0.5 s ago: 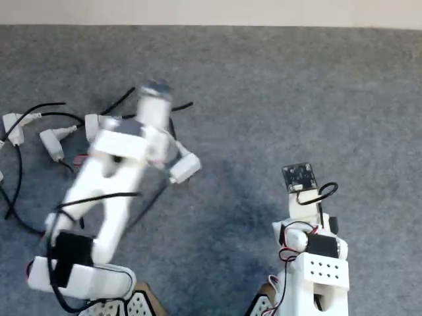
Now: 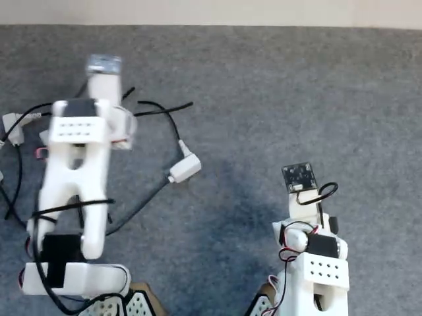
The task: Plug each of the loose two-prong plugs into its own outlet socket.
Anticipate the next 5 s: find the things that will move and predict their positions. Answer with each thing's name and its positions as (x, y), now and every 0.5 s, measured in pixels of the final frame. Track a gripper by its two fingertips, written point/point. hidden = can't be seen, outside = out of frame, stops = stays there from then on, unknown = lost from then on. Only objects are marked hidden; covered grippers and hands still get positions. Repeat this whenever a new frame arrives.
white socket with plug and black cords: (184, 165) hidden hidden hidden hidden (107, 144) stops
left gripper: (120, 137)/(105, 137) (116, 133)/(101, 134) (111, 129)/(97, 130) (108, 124)/(93, 126) (110, 109)/(87, 120) (112, 95)/(80, 113) (115, 166)/(90, 186) (112, 198)/(99, 208) (108, 213)/(101, 217) (107, 219)/(102, 221) (107, 219)/(102, 221)
right gripper: (330, 221)/(295, 225) (328, 221)/(295, 225) (326, 221)/(295, 225) (324, 218)/(296, 223) (320, 207)/(299, 209) (316, 196)/(302, 196) (303, 205)/(294, 206) (311, 211)/(304, 211) (320, 224)/(314, 221) (323, 229)/(317, 226) (323, 229)/(317, 226)

